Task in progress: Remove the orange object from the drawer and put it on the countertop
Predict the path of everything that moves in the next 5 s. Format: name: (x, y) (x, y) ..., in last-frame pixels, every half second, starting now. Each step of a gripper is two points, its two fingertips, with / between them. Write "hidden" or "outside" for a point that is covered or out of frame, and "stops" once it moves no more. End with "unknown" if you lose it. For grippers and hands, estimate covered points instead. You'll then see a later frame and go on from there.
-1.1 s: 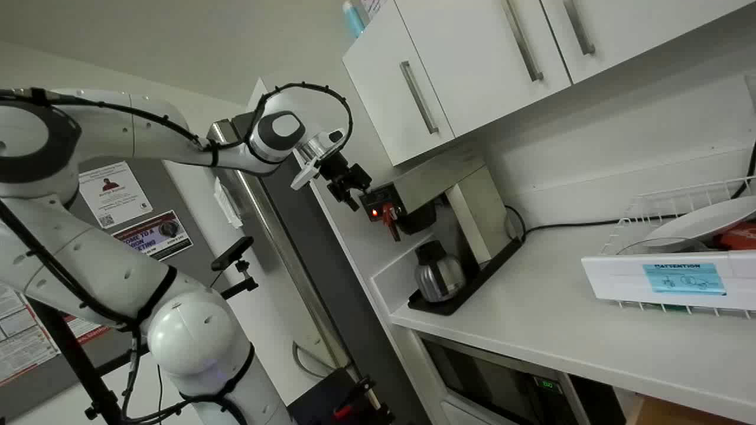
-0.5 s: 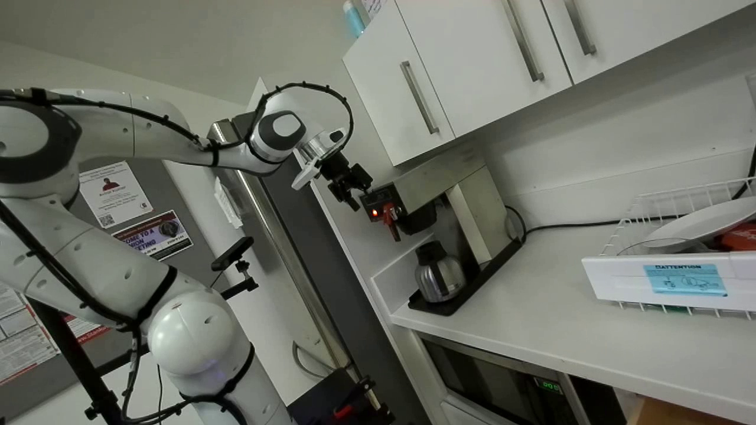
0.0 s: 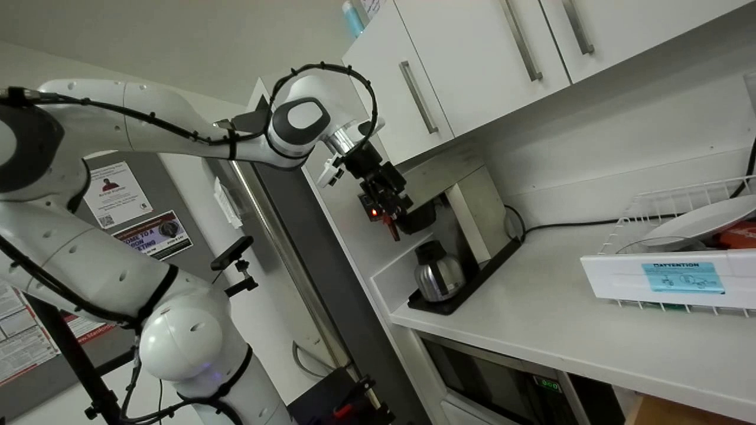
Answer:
gripper: (408, 206)/(392, 213) (461, 249)/(441, 249) (483, 269)/(459, 265) (503, 271)/(476, 268) (633, 346)/(577, 336) outside outside outside outside outside outside

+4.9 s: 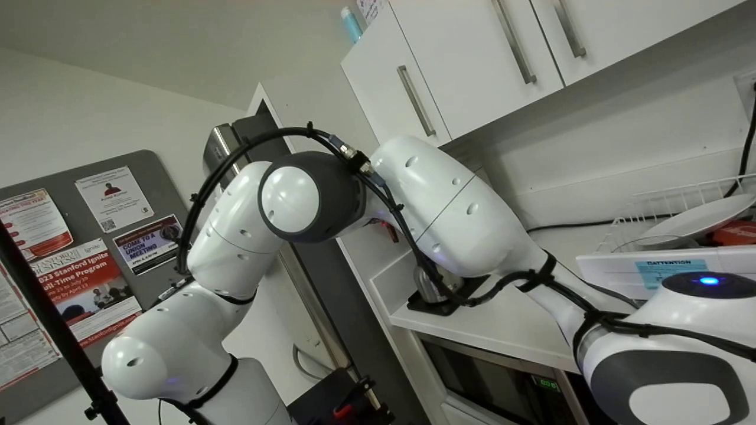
red-orange round object: hidden hidden hidden hidden hidden (745, 421) (741, 384) (742, 366) (746, 364) stops
gripper: outside outside outside outside outside outside outside/(752, 361) outside/(753, 354) outside outside/(748, 334) outside/(750, 318)

